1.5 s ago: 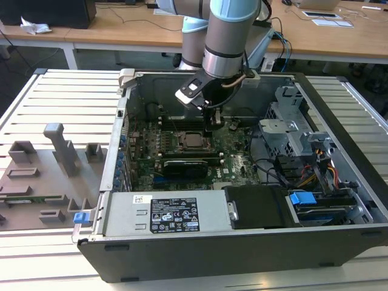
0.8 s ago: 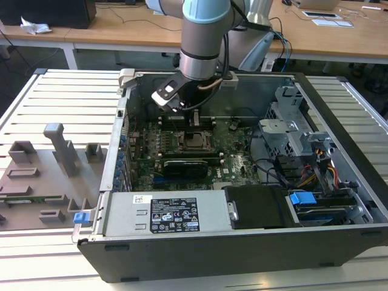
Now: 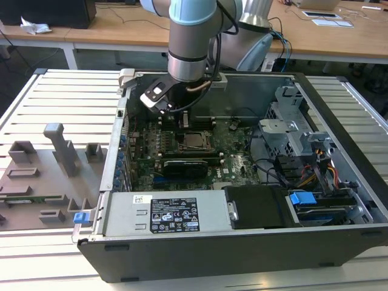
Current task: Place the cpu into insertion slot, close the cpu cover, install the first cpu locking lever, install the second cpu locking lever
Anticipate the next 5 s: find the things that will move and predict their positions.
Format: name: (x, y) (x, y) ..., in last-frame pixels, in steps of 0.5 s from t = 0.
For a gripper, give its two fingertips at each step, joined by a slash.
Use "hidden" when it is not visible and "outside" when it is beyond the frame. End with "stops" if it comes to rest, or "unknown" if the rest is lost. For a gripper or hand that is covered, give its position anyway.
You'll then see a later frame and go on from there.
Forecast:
gripper: (180, 140)/(180, 140) (181, 140)/(181, 140) (184, 140)/(184, 140) (188, 140)/(188, 140) (193, 140)/(193, 139) (195, 140)/(195, 140) (195, 137)/(195, 137) (196, 135)/(196, 135) (196, 133)/(196, 133) (196, 132)/(196, 132) (196, 129)/(196, 129)

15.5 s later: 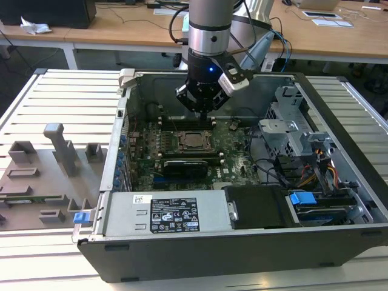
gripper: (203, 124)/(202, 124) (203, 124)/(203, 124) (203, 124)/(203, 124) (203, 124)/(203, 124) (203, 124)/(203, 124) (203, 124)/(203, 124) (203, 125)/(202, 125) (202, 125)/(202, 125) (202, 125)/(202, 125) (200, 125)/(199, 125) (194, 125)/(193, 125)

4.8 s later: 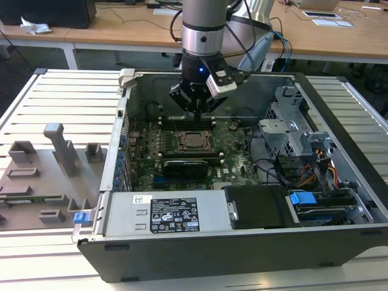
gripper: (197, 125)/(197, 125) (189, 125)/(189, 125) (184, 125)/(184, 125) (181, 125)/(181, 125) (177, 125)/(176, 125) (170, 124)/(170, 124) (165, 122)/(165, 122) (163, 118)/(163, 118) (165, 116)/(165, 116) (171, 116)/(171, 116) (178, 116)/(177, 116)

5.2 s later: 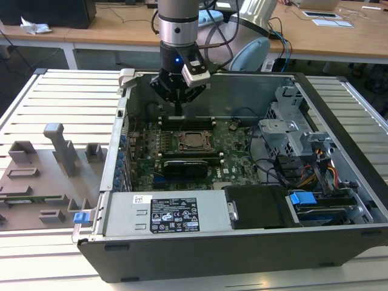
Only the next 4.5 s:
thin metal CPU locking lever: (181, 122) (187, 125) (190, 126) stops
gripper: (180, 116)/(179, 116) (181, 116)/(180, 116) (181, 116)/(181, 116) (181, 116)/(181, 116) (181, 118)/(181, 118) (181, 121)/(181, 121) (182, 124)/(181, 124) (183, 126)/(183, 126) (185, 126)/(185, 126) (187, 127)/(187, 127)

